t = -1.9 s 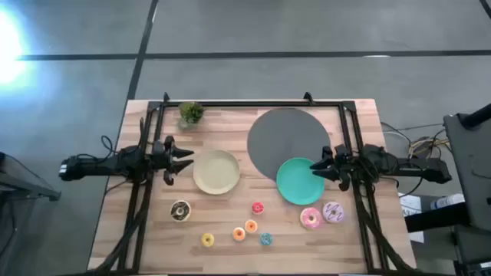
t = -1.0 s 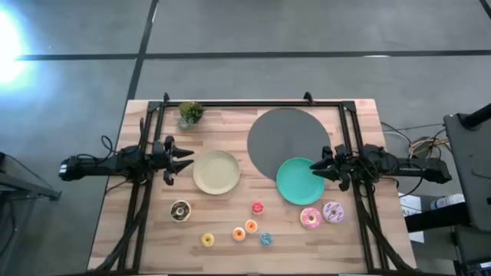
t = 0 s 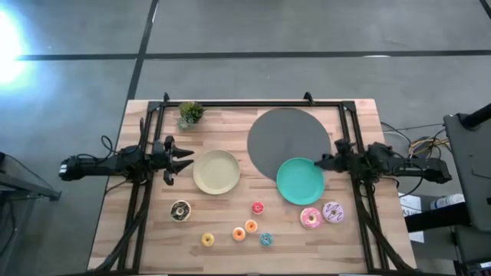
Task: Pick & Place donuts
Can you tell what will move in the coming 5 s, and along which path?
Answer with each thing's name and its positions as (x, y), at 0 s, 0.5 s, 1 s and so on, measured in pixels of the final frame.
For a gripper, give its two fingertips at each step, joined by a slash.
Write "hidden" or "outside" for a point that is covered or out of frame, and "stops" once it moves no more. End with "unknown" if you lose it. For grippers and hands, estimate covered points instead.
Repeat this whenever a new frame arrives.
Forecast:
large purple donut: (333, 212) (333, 212) (333, 212) (333, 212) (333, 212) (333, 212) hidden hidden hidden (308, 186) (308, 186)
robot's right gripper: (316, 167)/(313, 167) (327, 194)/(329, 191) (327, 196)/(332, 189) (333, 210)/(335, 200) (330, 213)/(333, 204) (332, 207)/(332, 206) (309, 187)/(310, 185) (309, 187)/(315, 178) (309, 189)/(315, 179) (318, 208)/(319, 195) (315, 217)/(321, 207)

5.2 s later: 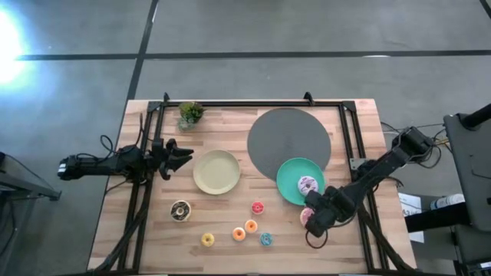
large pink donut: (311, 218) (311, 218) (312, 219) (301, 187) (294, 169) stops
robot's left gripper: (194, 153)/(194, 157) (194, 153)/(194, 157) (194, 153)/(194, 157) (194, 153)/(194, 157) (194, 153)/(194, 157) (192, 150)/(190, 150) (200, 165)/(200, 166) (180, 190)/(181, 195) (181, 207)/(182, 212) (178, 200)/(180, 210) (181, 204)/(183, 213)
robot's right gripper: (312, 219)/(318, 209) (310, 220)/(316, 212) (313, 218)/(314, 218) (297, 169)/(298, 168) (296, 170)/(299, 167) (295, 169)/(304, 161) (300, 167)/(308, 159) stops

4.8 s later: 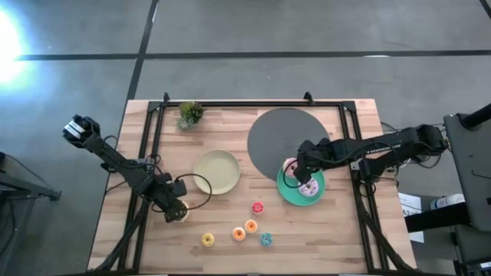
large chocolate donut: (179, 212) (181, 216) (194, 210) (240, 179) (285, 183) (292, 188) stops
robot's left gripper: (177, 199)/(180, 209) (181, 206)/(183, 212) (192, 209)/(192, 209) (245, 166)/(245, 166) (291, 174)/(291, 174) (290, 176)/(291, 180) (274, 171)/(276, 178) (234, 186)/(236, 194) (205, 225)/(206, 233) (208, 234)/(209, 242) (210, 237)/(210, 238)
robot's right gripper: (300, 165)/(307, 157) (300, 165)/(307, 157) (298, 160)/(305, 152) (309, 144)/(318, 138) (319, 132)/(328, 128) (323, 133)/(333, 129) (322, 138)/(331, 132) (305, 159)/(310, 150) (295, 166)/(299, 157) stops

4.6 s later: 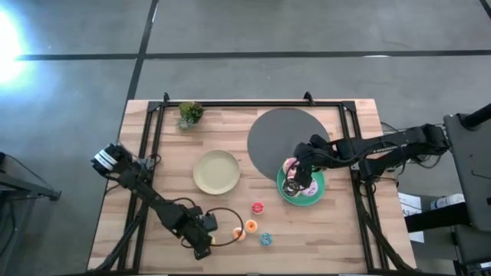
small yellow donut: (209, 240) hidden hidden hidden (206, 173) stops
small red donut: (258, 208) (258, 208) (258, 208) (258, 208) (258, 208) (258, 208) (258, 208) (258, 208) (258, 208) (252, 201) (233, 169)
robot's left gripper: (208, 235)/(210, 243) (209, 233)/(209, 233) (209, 174)/(210, 175) (202, 172)/(206, 177) (209, 186)/(213, 191) (209, 193)/(213, 198) (204, 199)/(207, 205) (200, 194)/(203, 200) (200, 194)/(203, 200) (197, 194)/(200, 200) (189, 190)/(193, 195)
robot's right gripper: (294, 166)/(298, 157) (294, 166)/(298, 156) (294, 164)/(298, 155) (293, 162)/(299, 153) (277, 178)/(279, 168) (273, 205)/(270, 195) (256, 206)/(255, 195) (259, 209)/(258, 199) (259, 209)/(259, 204) (250, 196)/(250, 195) (231, 171)/(231, 170)

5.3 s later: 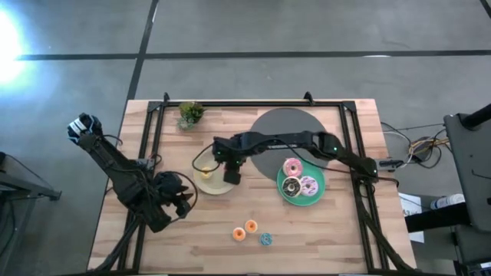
small blue donut: (265, 239) (265, 239) (265, 239) (265, 239) (265, 239) (265, 239) (262, 229) (252, 207) (225, 159) hidden hidden
robot's right gripper: (229, 169)/(229, 167) (229, 170)/(229, 162) (249, 187)/(248, 178) (274, 220)/(273, 210) (269, 239)/(267, 230) (265, 242)/(264, 232) (266, 239)/(266, 234) (253, 203)/(253, 202) (226, 162)/(226, 161) (222, 162)/(224, 157) (220, 162)/(221, 153)

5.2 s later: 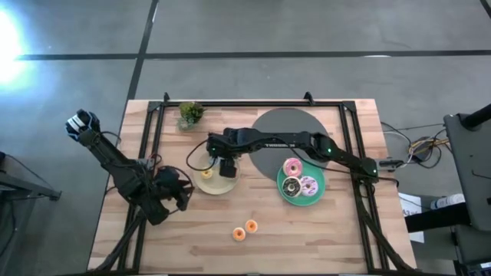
small orange donut: (251, 226) (251, 226) (251, 226) (251, 226) (251, 226) hidden (229, 185) (223, 167) (220, 156) (220, 153) (220, 151)
robot's left gripper: (191, 184)/(194, 188) (191, 183)/(194, 187) (191, 181)/(195, 185) (191, 181)/(195, 185) (191, 181)/(195, 185) (191, 181)/(195, 185) (199, 182)/(201, 186) (207, 166)/(211, 171) (213, 160)/(218, 166) (213, 154)/(222, 163) (216, 147)/(225, 155)
robot's right gripper: (223, 162)/(224, 153) (243, 196)/(239, 187) (265, 229)/(259, 220) (257, 236)/(251, 227) (255, 236)/(251, 228) (254, 221)/(254, 220) (227, 183)/(227, 182) (222, 158)/(223, 158) (219, 154)/(219, 155) (220, 149)/(220, 149) (219, 150)/(220, 150)

